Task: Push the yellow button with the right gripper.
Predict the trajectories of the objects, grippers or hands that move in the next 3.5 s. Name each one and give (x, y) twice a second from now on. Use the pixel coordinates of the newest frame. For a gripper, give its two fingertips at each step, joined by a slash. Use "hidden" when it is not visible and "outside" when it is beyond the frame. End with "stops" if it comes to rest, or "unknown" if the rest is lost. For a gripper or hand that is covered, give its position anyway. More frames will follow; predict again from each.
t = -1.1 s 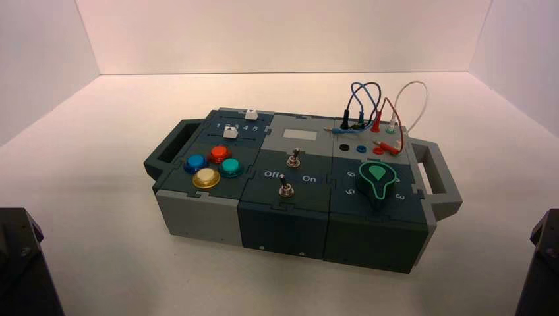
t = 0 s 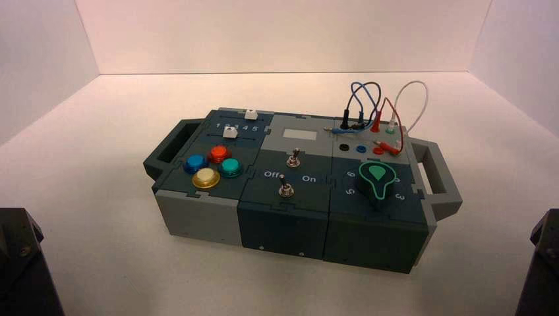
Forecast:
robot's left gripper: outside (102, 43)/(102, 43) (94, 55)/(94, 55) (93, 55)/(93, 55) (82, 65)/(82, 65) (79, 68)/(79, 68) stops
robot's right gripper: outside outside (288, 72)/(288, 72) (216, 137)/(216, 137) (210, 167)/(210, 166) (206, 176)/(206, 176) (205, 168)/(205, 168) (201, 150)/(201, 150)

